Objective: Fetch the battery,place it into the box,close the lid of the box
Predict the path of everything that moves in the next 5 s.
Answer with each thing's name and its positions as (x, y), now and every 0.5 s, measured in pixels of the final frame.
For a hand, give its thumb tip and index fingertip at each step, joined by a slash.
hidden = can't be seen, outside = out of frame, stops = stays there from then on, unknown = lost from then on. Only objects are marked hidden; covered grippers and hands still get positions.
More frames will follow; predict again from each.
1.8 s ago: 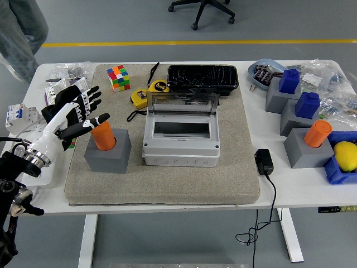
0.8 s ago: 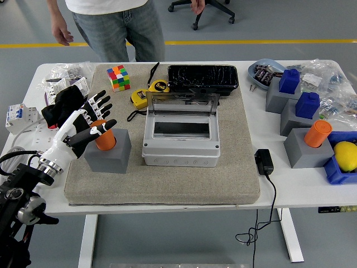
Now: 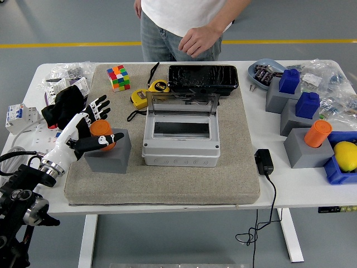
orange cylindrical battery: (103, 135) (103, 135) (103, 135) (103, 135) (102, 135) (101, 136) (101, 137) (97, 133) (90, 125) (77, 106) (112, 99)
white and black robot hand: (123, 135)/(106, 97) (124, 136)/(108, 100) (122, 135)/(111, 106) (122, 134)/(113, 113) (123, 134)/(113, 120) (124, 135)/(115, 129) (127, 133)/(115, 134) (124, 127)/(110, 128) (117, 115)/(102, 117) (109, 91)/(90, 93) (154, 105)/(132, 97)
human hand on the left: (141, 15)/(141, 18) (144, 25)/(144, 31) (142, 30)/(143, 36) outside outside outside outside outside outside outside outside
human hand on the right: (181, 46)/(179, 49) (187, 70)/(199, 86) (185, 73)/(201, 90) (184, 74)/(201, 91) (184, 74)/(201, 91) (184, 74)/(201, 91) (184, 74)/(201, 91) (184, 74)/(201, 91) (184, 74)/(201, 91) (184, 74)/(201, 91) (179, 83)/(187, 101)

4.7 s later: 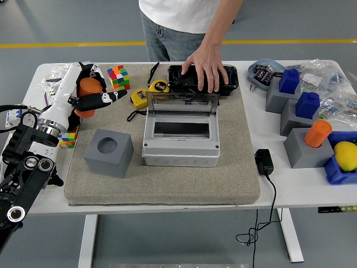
orange cylindrical battery: (88, 98) (128, 100) (162, 117) (174, 120) (178, 120) (174, 115) (177, 115) (179, 119) (178, 126) (177, 130) (177, 130)
white and black robot hand: (127, 92)/(105, 88) (172, 113)/(149, 103) (205, 132)/(181, 121) (219, 131)/(194, 121) (222, 128)/(198, 119) (218, 122)/(193, 113) (222, 123)/(197, 114) (223, 127)/(199, 117) (225, 130)/(212, 115) (236, 128)/(229, 110) (234, 100)/(247, 104)
human hand on the right: (182, 74)/(200, 90) (177, 89)/(178, 108) (177, 85)/(179, 104) (177, 85)/(179, 104) (178, 85)/(179, 104) (178, 84)/(180, 103) (178, 84)/(180, 103) (178, 84)/(179, 103) (177, 84)/(179, 104) (177, 84)/(178, 104) (218, 91)/(227, 111)

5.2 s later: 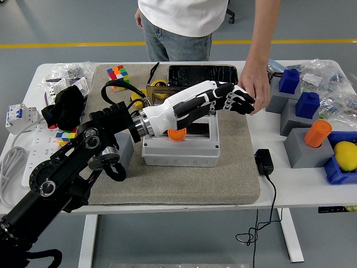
orange cylindrical battery: (177, 130) (183, 131) (192, 131) stops
transparent box lid: (182, 100) (182, 101) (182, 101) (182, 101) (182, 101) (182, 101) (182, 102) (183, 104) (183, 112) (182, 123) (181, 125)
white and black robot hand: (233, 87)/(254, 101) (122, 0)/(183, 10) (125, 3)/(180, 14) (145, 19)/(165, 25) (183, 69)/(176, 62) (185, 93)/(169, 78) (190, 99)/(173, 87) (196, 102)/(180, 92) (208, 118)/(191, 107) (213, 136)/(197, 126) (204, 104)/(190, 99)
human hand on the left: (141, 25)/(142, 28) (141, 21)/(142, 26) (142, 26)/(143, 31) (139, 27)/(139, 32) (140, 31)/(141, 36) (140, 31)/(141, 35) (139, 31)/(139, 36) (138, 32)/(139, 37) (138, 32)/(139, 37) (141, 24)/(142, 28) outside
human hand on the right: (239, 95)/(251, 114) (180, 130)/(167, 137) (235, 98)/(233, 107) (187, 92)/(185, 107) (178, 90)/(176, 107) (178, 90)/(176, 107) (177, 90)/(176, 106) (176, 92)/(183, 103) (176, 99)/(186, 107) (176, 100)/(186, 106) (171, 90)/(182, 96)

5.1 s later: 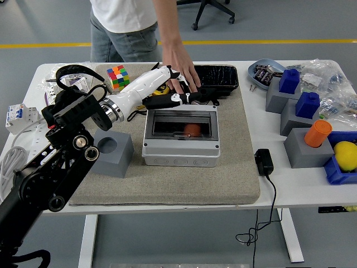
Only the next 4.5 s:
white and black robot hand: (201, 95)/(189, 91) (93, 13)/(124, 21) (0, 25)/(6, 4) (7, 71)/(6, 56) (36, 77)/(29, 67) (41, 73)/(40, 65) (47, 73)/(46, 65) (52, 72)/(52, 63) (60, 70)/(60, 60) (62, 71)/(62, 61)
human hand on the right: (170, 87)/(181, 93) (6, 29)/(0, 38) outside outside outside outside outside outside outside outside

